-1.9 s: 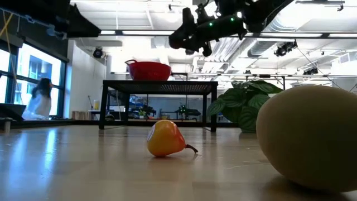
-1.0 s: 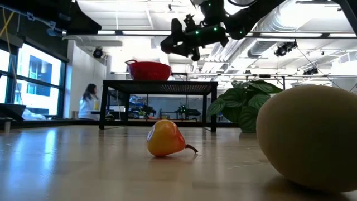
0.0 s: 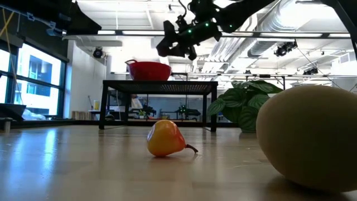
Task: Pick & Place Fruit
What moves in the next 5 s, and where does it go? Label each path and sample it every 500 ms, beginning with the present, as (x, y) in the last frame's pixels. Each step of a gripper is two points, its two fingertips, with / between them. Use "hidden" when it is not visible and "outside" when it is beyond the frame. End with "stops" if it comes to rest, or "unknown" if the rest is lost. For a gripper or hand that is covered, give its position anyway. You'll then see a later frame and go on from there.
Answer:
robot's right gripper: (157, 47)/(164, 53) (151, 57)/(158, 62) (154, 56)/(161, 61) (154, 59)/(161, 63) (154, 60)/(162, 65) (152, 54)/(161, 58) (173, 34)/(179, 39) (201, 45)/(204, 49) (209, 49)/(209, 50) (236, 69)/(236, 69) (276, 69)/(276, 69)

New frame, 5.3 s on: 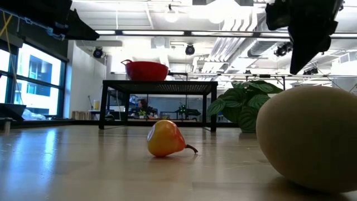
robot's right gripper: (293, 74)/(293, 75) (306, 75)/(306, 75) (328, 73)/(328, 73) (326, 71)/(325, 75) (343, 75)/(332, 84) (325, 75)/(314, 87) (339, 125)/(322, 126) (327, 124)/(313, 125) (323, 122)/(310, 124) (319, 122)/(313, 123) (316, 123)/(315, 123)

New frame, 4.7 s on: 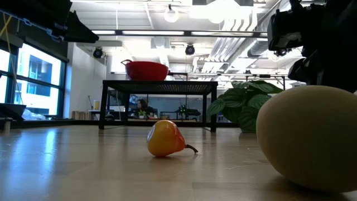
orange-red pear: hidden hidden hidden (240, 58) (197, 45) (179, 43) (167, 46) (155, 50) (159, 58) (160, 65) hidden
robot's right gripper: (318, 122)/(314, 123) (316, 123)/(316, 123) (295, 85)/(295, 86) (233, 49)/(233, 50) (189, 34)/(189, 34) (183, 28)/(183, 28) (171, 28)/(171, 28) (156, 41)/(156, 41) (161, 51)/(161, 51) (160, 58)/(160, 58) (160, 58)/(160, 58)

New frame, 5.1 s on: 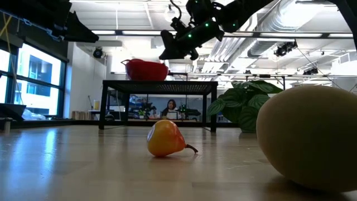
robot's right gripper: (160, 57)/(161, 58) (161, 38)/(165, 40) (174, 40)/(174, 40) (182, 51)/(182, 51) (180, 35)/(180, 35) (238, 42)/(238, 42) (331, 60)/(331, 60) outside outside outside outside

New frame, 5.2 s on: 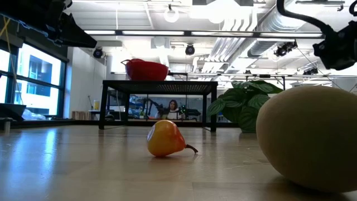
red strawberry: hidden hidden hidden hidden hidden hidden (189, 47) (183, 43) (172, 37) (157, 45) (158, 60)
robot's right gripper: outside outside outside outside outside (309, 105)/(316, 106) (207, 58)/(213, 63) (167, 36)/(171, 41) (166, 33)/(170, 37) (152, 43)/(156, 46) (153, 58)/(157, 60)

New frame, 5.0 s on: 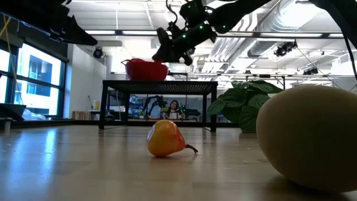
robot's left gripper: (96, 43)/(98, 42) (96, 41)/(98, 40) (96, 41)/(99, 40) (97, 41)/(98, 40) (97, 41)/(98, 40) (98, 40)/(99, 39) (98, 41)/(97, 40) (98, 42)/(98, 39) (97, 44)/(98, 39) (95, 47)/(96, 43) (94, 51)/(94, 47)
robot's right gripper: (153, 58)/(157, 60) (153, 58)/(158, 61) (158, 41)/(163, 45) (169, 34)/(173, 38) (168, 33)/(168, 33) (159, 20)/(160, 20) (166, 18)/(166, 18) (184, 20)/(184, 20) outside outside/(148, 0) (139, 36)/(139, 36)

